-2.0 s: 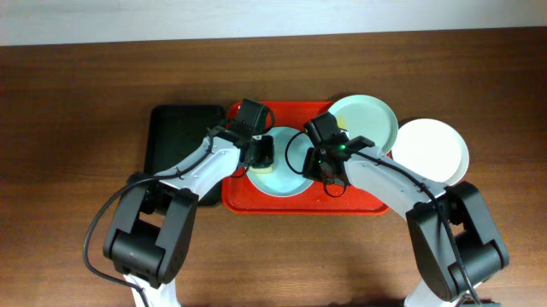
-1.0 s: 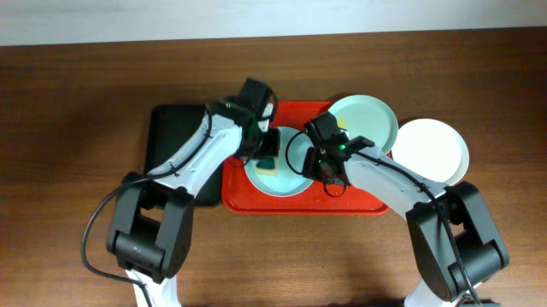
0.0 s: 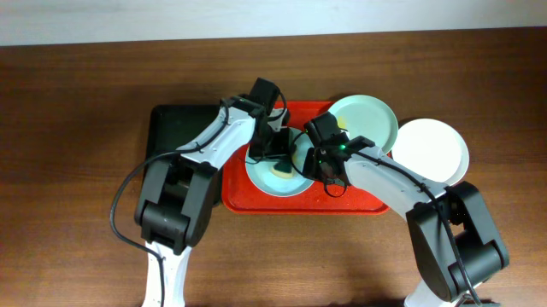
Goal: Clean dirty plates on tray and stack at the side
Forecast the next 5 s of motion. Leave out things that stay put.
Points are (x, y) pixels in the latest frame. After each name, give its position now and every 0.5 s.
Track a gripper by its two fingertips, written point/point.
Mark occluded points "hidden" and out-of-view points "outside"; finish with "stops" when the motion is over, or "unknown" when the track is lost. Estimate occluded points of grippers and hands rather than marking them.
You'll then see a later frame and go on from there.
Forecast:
green and yellow sponge: (285, 163) (272, 148) (213, 144) (184, 152) (178, 164) stops
light blue plate: (280, 162) (279, 160) (279, 160) (279, 160) (279, 160) (279, 160) (279, 160) (279, 160) (274, 154) (258, 138) (236, 124)
robot's left gripper: (291, 157)/(291, 157) (274, 141)/(274, 141) (205, 130)/(205, 130) (182, 156)/(182, 156) (176, 160)/(176, 160) (174, 160)/(179, 159) (160, 145)/(182, 140) (110, 155)/(148, 131) stops
robot's right gripper: (318, 172)/(318, 172) (306, 169)/(329, 175) (306, 169)/(329, 175) (306, 169)/(329, 175) (312, 168)/(320, 170) (315, 171)/(316, 171) (314, 170)/(318, 171) (315, 170)/(316, 170) (309, 173)/(309, 173) (300, 141)/(301, 141) (262, 127)/(263, 127)

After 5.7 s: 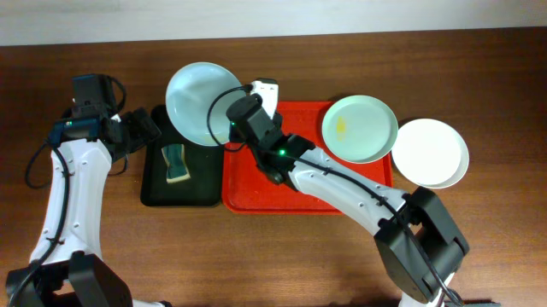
light blue plate: (206, 104) (190, 97) (178, 87) (175, 80) (184, 97) (219, 116) (292, 102) (423, 126) (446, 150) (437, 155) (431, 157)
robot's right gripper: (245, 110)/(246, 110) (232, 90)/(233, 90) (214, 74)/(214, 74) (210, 65)/(210, 65) (213, 74)/(213, 74) (239, 117)/(239, 117) (337, 101)/(337, 101) (478, 141)/(478, 141) (483, 168)/(483, 168) (472, 175)/(472, 176) (450, 178)/(471, 193)

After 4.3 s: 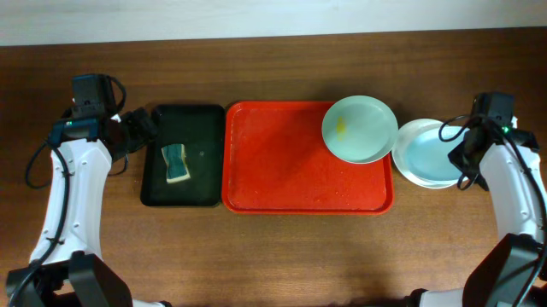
light blue plate: (442, 153) (431, 158) (431, 156) stops
pale green plate with yellow stain: (360, 129) (360, 129) (360, 129) (360, 129) (359, 129) (357, 131) (356, 131) (350, 138) stops
robot's right gripper: (477, 172)/(477, 172) (463, 181)/(467, 185) (440, 154)/(466, 167) (417, 138)/(437, 143) (389, 126)/(402, 125) (393, 126)/(397, 126) (392, 129)/(398, 128) (385, 139)/(386, 139) (341, 153)/(348, 155) (310, 160)/(324, 160) (299, 155)/(318, 151)

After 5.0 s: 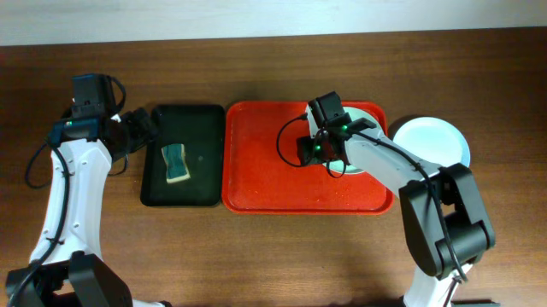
pale green plate with yellow stain: (346, 140) (323, 149) (313, 153) (311, 153) (311, 153) (311, 153) (309, 154) (299, 157) (291, 159) stops
robot's right gripper: (299, 155)/(318, 151) (283, 162)/(301, 157) (252, 171)/(273, 163) (332, 147)/(339, 147) (345, 154)/(353, 154) (346, 153)/(351, 153) (347, 156)/(349, 156) (335, 161)/(335, 161) (325, 163)/(334, 164) (327, 158)/(333, 159) (324, 157)/(330, 158)

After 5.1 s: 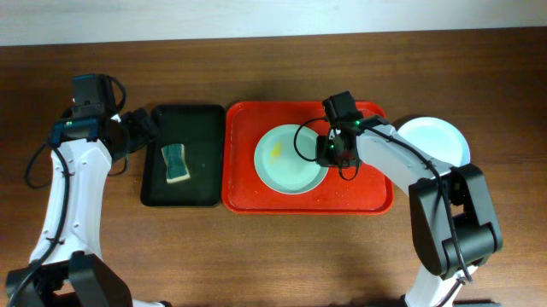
green and yellow sponge: (176, 163) (176, 163) (176, 163) (176, 163) (176, 163) (176, 163) (176, 163) (176, 163) (177, 160) (169, 142) (167, 136)
robot's left gripper: (111, 155)/(149, 131) (111, 155)/(149, 131) (111, 155)/(149, 131) (113, 150)/(150, 126) (145, 168)/(173, 157) (167, 156)/(184, 152) (167, 154)/(181, 151) (168, 160)/(180, 157) (177, 164)/(177, 164) (163, 126)/(163, 126) (163, 123)/(163, 123)

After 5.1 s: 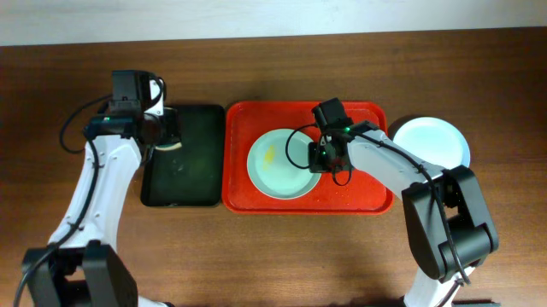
green and yellow sponge: (168, 136) (169, 138) (169, 138) (169, 138) (170, 139) (171, 140) (171, 140) (171, 140) (176, 139) (193, 134) (208, 130)
pale green plate with yellow stain: (284, 164) (285, 165) (286, 163) (286, 163) (280, 163) (280, 163) (280, 163) (280, 163) (279, 162) (276, 160) (273, 158)
robot's left gripper: (166, 127)/(166, 127) (168, 131)/(168, 131) (168, 131)/(168, 131) (168, 131)/(168, 131) (169, 131)/(169, 131) (170, 133)/(170, 133) (170, 133)/(170, 133) (170, 133)/(170, 133) (172, 133)/(172, 133) (198, 136)/(198, 136) (216, 127)/(216, 127)
robot's right gripper: (320, 165)/(320, 165) (321, 160)/(321, 159) (312, 152)/(342, 147) (331, 161)/(339, 162) (324, 167)/(335, 168) (322, 159)/(328, 160) (315, 158)/(321, 159) (316, 161)/(319, 161) (315, 162)/(315, 162) (315, 164)/(315, 164) (311, 166)/(311, 166)

